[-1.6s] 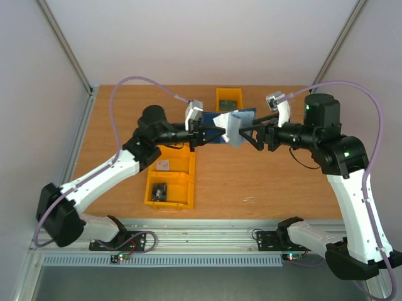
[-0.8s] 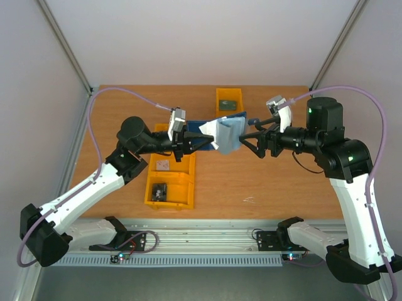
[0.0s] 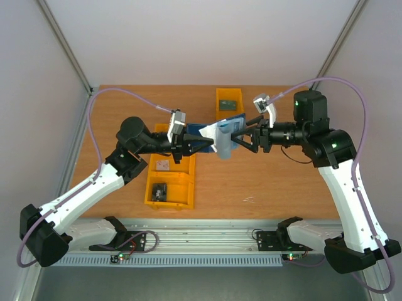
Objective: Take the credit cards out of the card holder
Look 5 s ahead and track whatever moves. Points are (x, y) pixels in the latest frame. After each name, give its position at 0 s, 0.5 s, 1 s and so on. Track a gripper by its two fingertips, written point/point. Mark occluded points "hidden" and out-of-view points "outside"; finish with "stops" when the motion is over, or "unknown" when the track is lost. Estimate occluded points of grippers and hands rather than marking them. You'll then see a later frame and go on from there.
navy card holder with clear sleeves: (217, 135) (214, 135) (212, 134) (211, 134) (211, 139) (211, 140) (216, 138) (212, 135) (205, 137) (202, 137) (199, 132)
bright blue credit card: hidden hidden hidden (220, 136) (222, 141) (219, 142) hidden (212, 136) (210, 139) (207, 138) (205, 132)
robot's left gripper: (214, 139)/(214, 139) (212, 128)/(213, 142) (206, 116)/(215, 136) (210, 131)/(210, 132) (210, 136)/(210, 136) (208, 135)/(208, 136) (193, 120)/(201, 129) (207, 135)/(209, 140) (204, 137)/(206, 144) (204, 142)/(205, 146) (201, 134)/(201, 134)
robot's right gripper: (231, 141)/(235, 127) (224, 137)/(224, 135) (220, 137)/(221, 136) (216, 141)/(219, 135) (223, 144)/(226, 136) (223, 142)/(224, 140) (236, 139)/(237, 138) (214, 136)/(216, 134) (211, 141)/(211, 139) (210, 145)/(211, 143) (207, 134)/(208, 133)

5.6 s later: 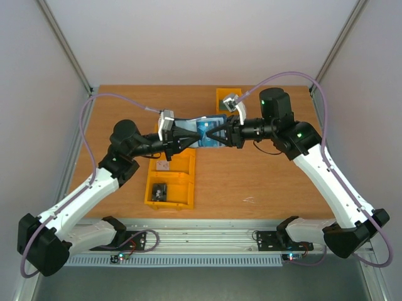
navy card holder with clear sleeves: (200, 132) (195, 129) (203, 127) (213, 130) (228, 152) (227, 162) (226, 165) stops
bright blue credit card: (207, 132) (200, 130) (198, 130) (195, 129) (185, 124) (187, 129) (190, 133) (192, 134) (194, 135) (204, 161) (211, 191)
robot's left gripper: (200, 134)/(200, 134) (194, 132)/(194, 132) (194, 135)/(194, 135) (188, 131)/(188, 131) (180, 128)/(180, 128) (179, 131)/(179, 131) (185, 137)/(185, 137) (184, 134)/(184, 134) (185, 135)/(185, 135) (181, 149)/(184, 168) (186, 162)/(185, 177)
robot's right gripper: (208, 136)/(209, 130) (212, 138)/(212, 138) (216, 140)/(216, 139) (230, 132)/(230, 131) (236, 156)/(236, 156) (236, 165)/(244, 166) (216, 139)/(222, 129) (199, 143)/(200, 132) (196, 137)/(196, 137) (205, 167)/(205, 167) (203, 171)/(203, 171)

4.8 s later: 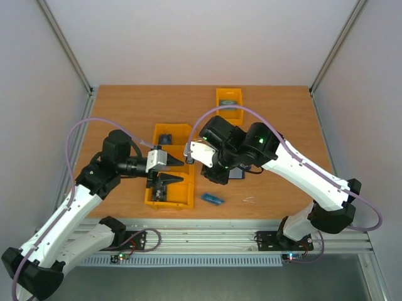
navy card holder with clear sleeves: (226, 167) (226, 167) (226, 167) (226, 167) (226, 166) (226, 165) (227, 164) (229, 162) (232, 160) stops
bright blue credit card: (212, 199) (209, 173) (207, 174) (207, 174) (207, 173) (207, 170) (209, 167) (213, 162) (215, 159) stops
robot's left gripper: (184, 163)/(184, 178) (184, 157)/(186, 173) (182, 159)/(184, 175) (193, 166)/(197, 176) (204, 168)/(209, 170) (202, 168)/(210, 168) (202, 169)/(211, 166) (209, 164)/(216, 162) (210, 163)/(216, 161) stops
robot's right gripper: (202, 175)/(202, 175) (223, 158)/(223, 158) (215, 168)/(217, 165) (212, 183)/(216, 181) (214, 184)/(218, 183) (213, 177)/(217, 177) (215, 174)/(219, 173) (214, 170)/(218, 170) (216, 166)/(218, 167) (218, 152)/(222, 152) (215, 142)/(219, 142)

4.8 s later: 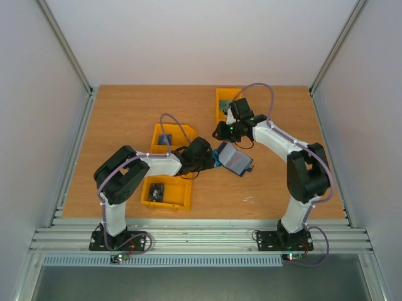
bright blue credit card: (215, 159) (215, 159) (215, 159) (214, 156) (214, 154) (229, 123) (203, 121) (179, 127) (167, 137) stops
robot's left gripper: (208, 161)/(215, 159) (208, 161)/(214, 159) (208, 160)/(214, 158) (207, 159)/(212, 158) (207, 158)/(212, 157) (211, 138)/(220, 138) (134, 134)/(146, 126) (128, 160)/(139, 149) (130, 164)/(140, 152) stops
robot's right gripper: (213, 137)/(217, 136) (215, 145)/(219, 144) (219, 155)/(224, 153) (211, 157)/(215, 156) (212, 156)/(212, 156) (231, 128)/(231, 128) (201, 122)/(201, 122) (179, 130)/(179, 130) (167, 139)/(167, 139) (162, 139)/(162, 139) (161, 136)/(164, 138)

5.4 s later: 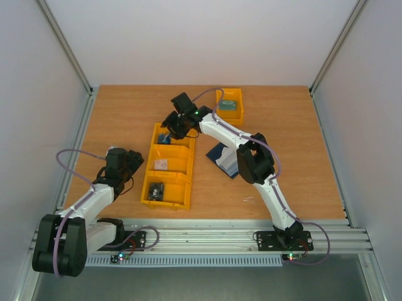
robot's left gripper: (130, 165)/(140, 153) (130, 165)/(140, 154) (130, 166)/(140, 154) (134, 169)/(144, 159) (135, 166)/(145, 157) (134, 161)/(146, 153) (135, 155)/(149, 150) (133, 140)/(149, 136) (133, 130)/(152, 127) (132, 130)/(152, 127) (146, 126)/(163, 127)
robot's right gripper: (160, 128)/(168, 133) (160, 131)/(170, 135) (169, 128)/(175, 127) (179, 143)/(179, 143) (169, 144)/(169, 144) (165, 144)/(165, 144) (168, 122)/(169, 122) (225, 142)/(245, 137) (229, 155)/(246, 156) (226, 160)/(239, 162) (232, 154)/(232, 154)

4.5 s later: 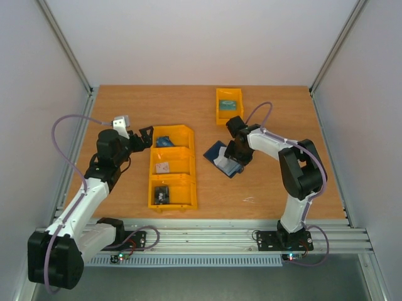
navy card holder with clear sleeves: (224, 159) (223, 154) (223, 150) (226, 146) (223, 142) (216, 135) (199, 123) (189, 120) (186, 120) (187, 125) (187, 126)
red credit card: hidden hidden hidden hidden hidden (210, 135) (198, 126) (187, 123) (184, 123) (185, 127) (186, 129)
robot's left gripper: (133, 130)/(152, 127) (148, 125)/(165, 128) (189, 139)/(200, 150) (213, 143)/(223, 156) (218, 141)/(228, 155) (217, 142)/(218, 143) (200, 124)/(201, 125) (193, 126)/(194, 127) (191, 127)/(191, 128) (192, 131)/(192, 132) (193, 132)/(193, 133)
robot's right gripper: (227, 160)/(238, 161) (232, 152)/(232, 152) (225, 144)/(225, 144) (226, 141)/(226, 141) (217, 136)/(217, 136) (212, 129)/(217, 127) (212, 128)/(217, 117) (196, 125)/(197, 122) (194, 127)/(195, 120) (192, 120)/(193, 111) (192, 126)/(192, 125)

